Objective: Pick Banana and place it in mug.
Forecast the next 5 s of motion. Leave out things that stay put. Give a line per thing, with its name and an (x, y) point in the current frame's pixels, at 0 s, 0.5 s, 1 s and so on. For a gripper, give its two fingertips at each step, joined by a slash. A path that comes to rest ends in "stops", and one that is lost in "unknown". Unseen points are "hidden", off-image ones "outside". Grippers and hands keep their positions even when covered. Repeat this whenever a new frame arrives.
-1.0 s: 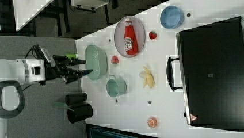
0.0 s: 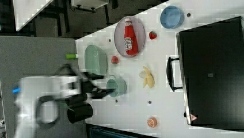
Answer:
peeled yellow toy banana: (148, 78) (148, 78) (148, 78) (148, 79) (143, 80) (133, 81) (100, 83) (93, 93) (97, 95) (105, 92) (113, 89)
black two-finger robot gripper: (115, 90)/(104, 77) (143, 90)/(132, 83) (155, 86)/(146, 83) (154, 79)/(150, 78) (148, 79)/(145, 79) (137, 80)/(133, 79) (104, 81)/(101, 81) (96, 92)/(93, 92) (97, 95)/(93, 93) (102, 94)/(96, 89) (106, 92)/(98, 85)

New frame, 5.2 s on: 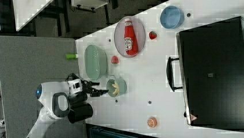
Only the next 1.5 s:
black two-finger robot gripper: (108, 91)/(100, 84) (101, 94)/(92, 82) (94, 96)/(85, 79) (90, 98)/(81, 78)

